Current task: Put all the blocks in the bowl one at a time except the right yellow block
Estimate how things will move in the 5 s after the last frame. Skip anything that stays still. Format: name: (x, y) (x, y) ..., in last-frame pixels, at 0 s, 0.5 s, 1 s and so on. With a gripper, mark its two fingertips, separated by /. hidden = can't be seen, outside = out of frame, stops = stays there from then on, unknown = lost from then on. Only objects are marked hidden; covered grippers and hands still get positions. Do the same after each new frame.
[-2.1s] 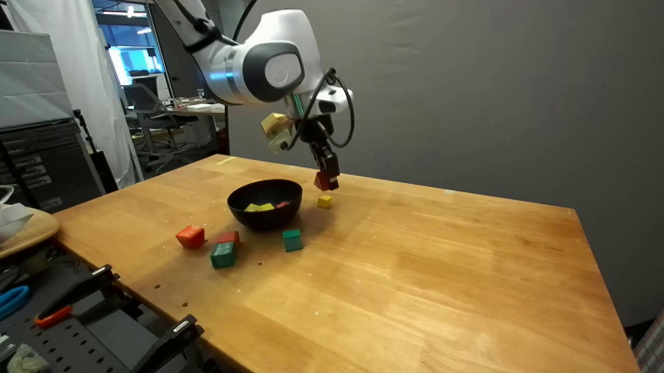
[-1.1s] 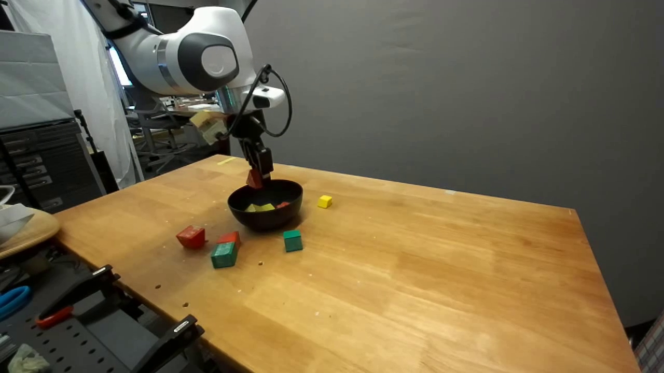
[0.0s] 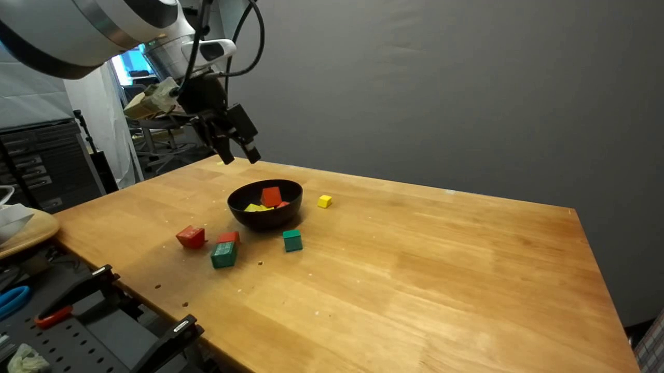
gripper: (256, 160)/(231, 162) (241, 211)/(212, 206) (245, 215)/(208, 216) (230, 219)/(192, 216) (226, 216)/(189, 209) (223, 224)/(186, 217) (214, 234)/(182, 229) (202, 233)/(185, 230) (197, 230)/(195, 229) (205, 227)/(192, 225) (216, 228)/(179, 223)

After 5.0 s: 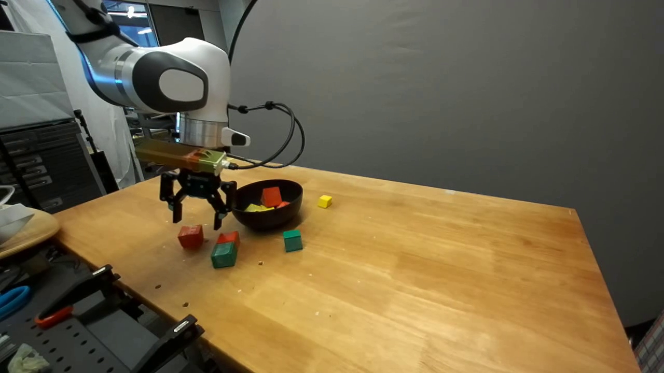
gripper: (216, 228)/(179, 223) (222, 230)/(182, 225) (206, 237)/(188, 236) (209, 235)/(188, 235) (215, 222)/(190, 224) (219, 209)/(179, 215) (210, 219)/(169, 224) (203, 233)/(169, 234) (197, 231)/(187, 231) (198, 223)/(179, 223) (209, 221)/(182, 220)

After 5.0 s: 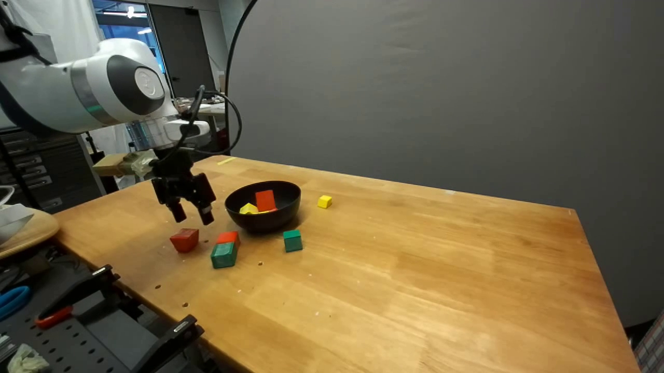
red block: (185, 240) (186, 240) (196, 238) (211, 194) (252, 148) (278, 190) (284, 200) (284, 201) (284, 201) (284, 201) hidden
gripper: (209, 221)/(182, 220) (212, 243)/(181, 242) (210, 245)/(195, 245) (225, 197)/(212, 198) (267, 153)/(254, 155) (281, 182)/(261, 182) (284, 175)/(251, 173) (284, 183)/(257, 173) (286, 200)/(260, 186) (292, 230)/(270, 209) (306, 249)/(284, 228)

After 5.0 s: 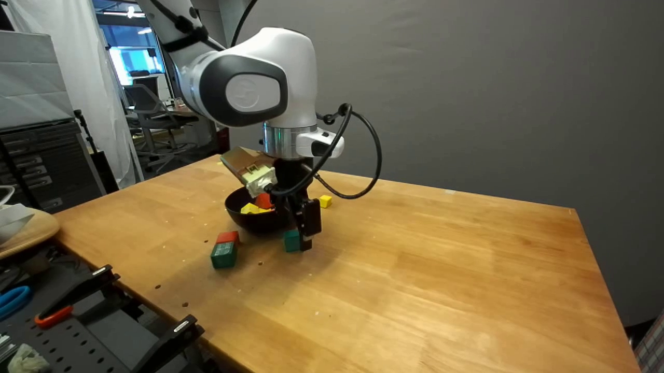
small green cube: (293, 240) (295, 244) (298, 205) (273, 175) (252, 189) (252, 200) stops
gripper: (306, 249)/(284, 228) (303, 254)/(294, 245) (312, 215)/(304, 211) (279, 169)/(270, 168) (258, 192)/(242, 189) (252, 197)/(215, 199) (249, 182)/(207, 188) (244, 219)/(201, 225) (250, 239)/(208, 243) (246, 254)/(221, 254) (244, 246)/(221, 245)

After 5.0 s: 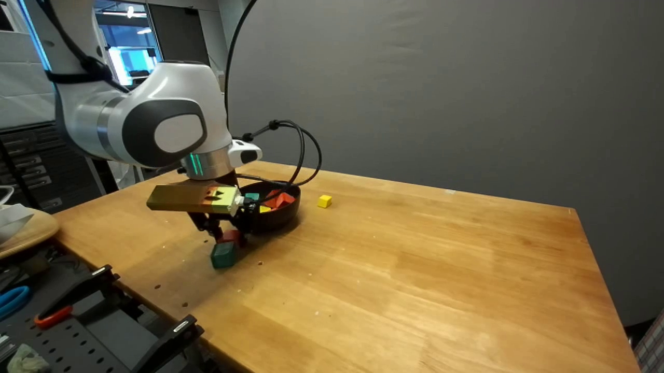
red-orange block: (272, 199) (283, 190) stops
red block: (285, 201) (295, 191) stops
small green cube: (252, 200) (266, 190) stops
red rectangular block: (229, 239) (232, 239) (232, 239) (232, 239) (232, 239) (232, 239) (231, 239) (228, 235) (236, 211) (241, 169) (252, 176)
black bowl: (264, 206) (274, 196) stops
gripper: (244, 246)/(221, 245) (251, 186)/(232, 185) (271, 164)/(243, 168) (257, 189)/(224, 192) (255, 220)/(215, 224) (250, 229)/(210, 232) (241, 242)/(208, 242) (234, 243)/(216, 242) (246, 215)/(230, 215) (239, 171)/(226, 173) (256, 182)/(243, 182)

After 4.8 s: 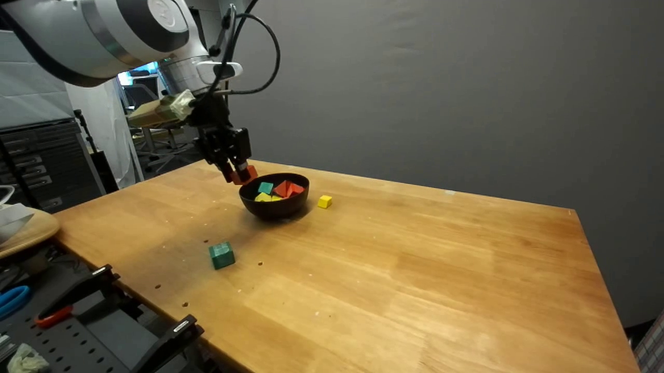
red rectangular block: (244, 175) (264, 178) (274, 195) stops
large green block: (222, 255) (222, 255) (222, 255) (222, 255) (222, 255) (222, 255) (222, 257) (223, 253) (228, 236) (232, 219) (240, 189)
gripper: (246, 179)/(233, 180) (268, 182)/(255, 182) (276, 178)/(251, 180) (240, 182)/(223, 182) (233, 193)/(216, 188) (231, 235)/(213, 220) (224, 249)/(206, 232) (215, 259)/(200, 241) (213, 266)/(207, 254) (217, 259)/(212, 249) (229, 191)/(223, 190)

